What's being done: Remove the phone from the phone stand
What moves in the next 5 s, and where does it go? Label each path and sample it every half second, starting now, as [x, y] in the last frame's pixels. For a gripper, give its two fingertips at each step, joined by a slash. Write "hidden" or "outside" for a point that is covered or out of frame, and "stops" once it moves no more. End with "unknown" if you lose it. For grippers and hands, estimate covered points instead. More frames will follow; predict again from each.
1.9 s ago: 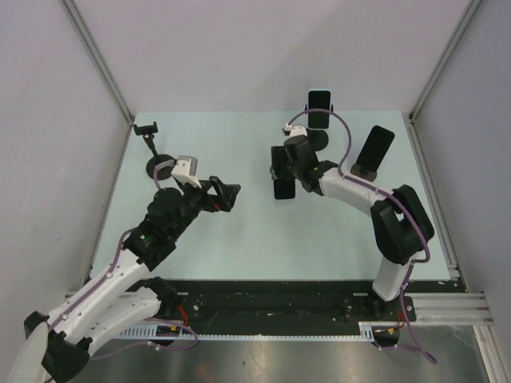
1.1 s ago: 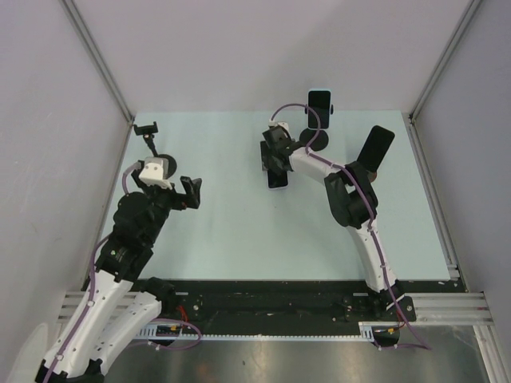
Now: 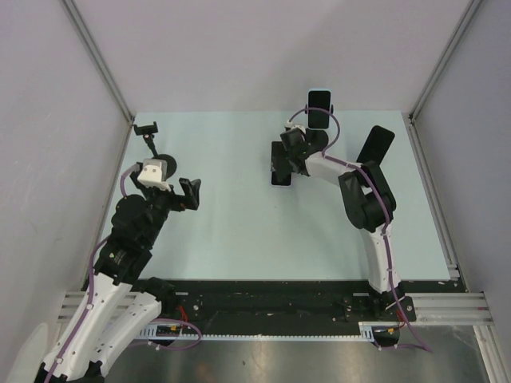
phone with light blue case: [319, 109] [319, 109] [319, 109] [319, 109] [319, 109] [321, 113] [324, 132] [312, 164] [292, 198] [284, 216] [282, 224]
black clamp phone stand with round base: [316, 128] [316, 128] [316, 128] [316, 128] [316, 128] [319, 132] [321, 151] [305, 182] [283, 215] [271, 237] [267, 247]
robot's left gripper: [168, 175]/[199, 179] [169, 175]/[200, 179] [168, 175]/[199, 180] [169, 175]/[200, 180] [170, 175]/[201, 180] [170, 175]/[201, 180] [179, 176]/[208, 184] [201, 180]/[226, 194] [230, 194]/[251, 213] [248, 208]/[265, 229] [265, 219]/[276, 237]
robot's right gripper: [275, 167]/[297, 167] [278, 168]/[301, 166] [301, 131]/[328, 129] [310, 100]/[338, 100] [307, 102]/[334, 101] [310, 101]/[332, 99] [321, 121]/[345, 117] [291, 167]/[314, 155] [273, 204]/[290, 187] [273, 217]/[282, 195] [272, 235]/[272, 210]

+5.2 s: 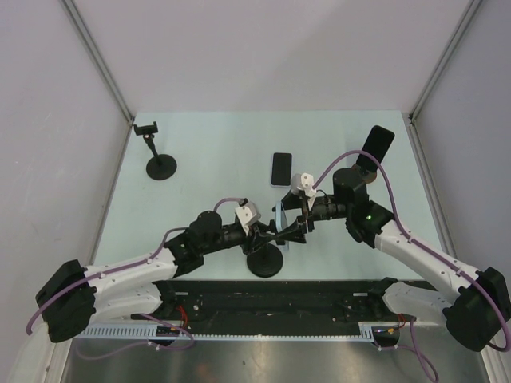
phone with light blue case: [282, 225] [279, 216] [270, 204] [271, 203] [269, 203] [268, 203] [266, 201] [265, 201] [266, 200] [268, 200] [270, 201]
black clamp phone stand with round base: [267, 247] [261, 237] [258, 228] [258, 227] [258, 228] [257, 228] [257, 227] [256, 227] [259, 228] [262, 231] [267, 232]
robot's left gripper: [271, 228]/[275, 235] [268, 224]/[269, 226] [259, 215]/[262, 216] [261, 216]/[263, 217] [260, 215]/[263, 217] [260, 212]/[265, 216] [262, 214]/[262, 214] stops
robot's right gripper: [273, 236]/[272, 211] [275, 230]/[278, 201] [267, 216]/[283, 189] [266, 203]/[283, 189] [266, 198]/[268, 196] [263, 202]/[265, 200] [258, 201]/[266, 193] [259, 196]/[261, 194] [260, 198]/[263, 196] [263, 195]/[265, 193] [266, 194]/[269, 192]

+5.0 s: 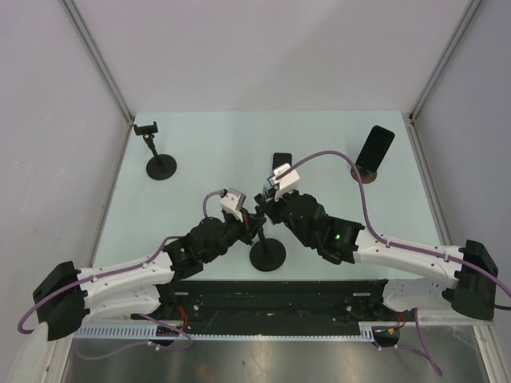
phone with light blue case: [271, 201] [270, 203] [267, 203] [264, 204] [265, 203] [267, 199] [284, 184] [303, 178] [309, 185] [313, 189] [316, 191]
black clamp phone stand with round base: [267, 232] [267, 234] [264, 234] [260, 234] [258, 235] [256, 234] [253, 233] [241, 228] [220, 201] [206, 177] [195, 157]
robot's left gripper: [263, 216]/[263, 216] [261, 217]/[261, 217] [257, 217]/[257, 217] [254, 216]/[254, 216] [258, 217]/[258, 217] [261, 215]/[261, 215] [258, 218]/[258, 219] [242, 213]/[242, 213] [212, 187]/[212, 187] [191, 140]/[191, 140] [187, 129]/[187, 129]
robot's right gripper: [266, 193]/[269, 192] [267, 193]/[269, 191] [264, 192]/[267, 190] [263, 191]/[266, 190] [266, 191]/[269, 190] [269, 191]/[271, 190] [291, 174]/[294, 173] [300, 174]/[303, 173] [305, 178]/[308, 177] [311, 182]/[314, 181] [315, 183]/[318, 182]

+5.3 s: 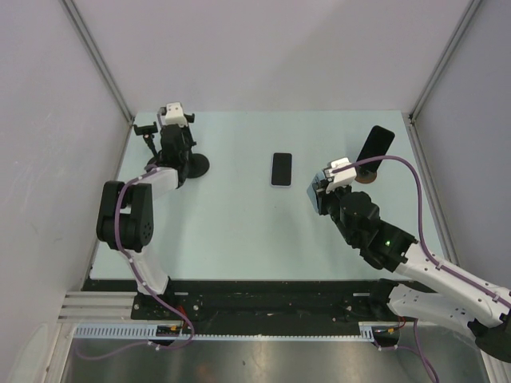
phone with light blue case: [319, 192] [318, 192] [318, 192] [319, 194] [318, 197] [313, 198] [308, 200] [304, 201] [304, 200] [299, 201] [294, 203]
robot's left gripper: [184, 127]/[184, 127] [177, 127]/[186, 126] [168, 129]/[189, 126] [200, 126]/[229, 127] [254, 157]/[278, 177] [290, 185]/[302, 214] [299, 188]/[310, 217] [303, 192]/[315, 220] [304, 194]/[316, 214] [302, 200]/[314, 218] [290, 201]/[298, 220]
robot's right gripper: [315, 183]/[318, 182] [314, 184]/[317, 183] [315, 183]/[318, 182] [316, 186]/[319, 185] [317, 184]/[320, 184] [310, 190]/[312, 190] [304, 192]/[307, 191] [303, 191]/[306, 190] [304, 190]/[306, 189] [301, 184]/[327, 177] [300, 203]/[315, 180]

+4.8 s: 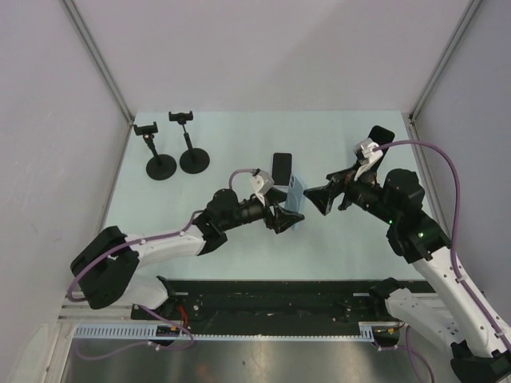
phone with light blue case: [295, 201] [291, 207] [286, 213] [286, 215] [286, 215] [291, 203] [301, 177] [310, 168] stops
robot's left gripper: [294, 199]/[304, 216] [288, 201]/[291, 225] [291, 207]/[291, 232] [293, 211]/[292, 236] [293, 211]/[292, 236] [291, 203]/[292, 233] [247, 180]/[266, 196] [180, 176]/[210, 183] [162, 179]/[195, 185] [165, 178]/[198, 185] [167, 179]/[199, 186]
robot's right gripper: [304, 191]/[326, 176] [297, 217]/[303, 188] [288, 228]/[290, 196] [284, 228]/[286, 196] [280, 228]/[281, 202] [282, 221]/[284, 197] [290, 176]/[307, 169] [302, 165]/[322, 162] [299, 163]/[318, 161] [300, 166]/[318, 164] [299, 168]/[318, 167]

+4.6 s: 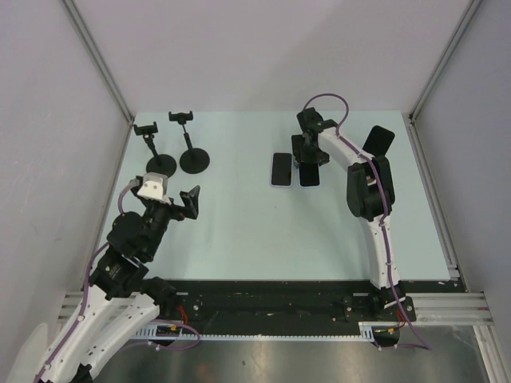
phone with light blue case: [309, 169] [308, 171] [308, 171] [309, 172] [309, 172] [310, 172] [310, 172] [308, 171] [299, 171] [293, 170] [293, 170]
robot's right gripper: [300, 167]/[318, 165] [299, 169]/[318, 167] [296, 170]/[319, 169] [307, 171]/[325, 175] [312, 168]/[321, 170] [308, 170]/[315, 171] [314, 165]/[321, 166] [313, 171]/[320, 172] [304, 173]/[309, 173] [295, 174]/[305, 174] [316, 141]/[343, 140]

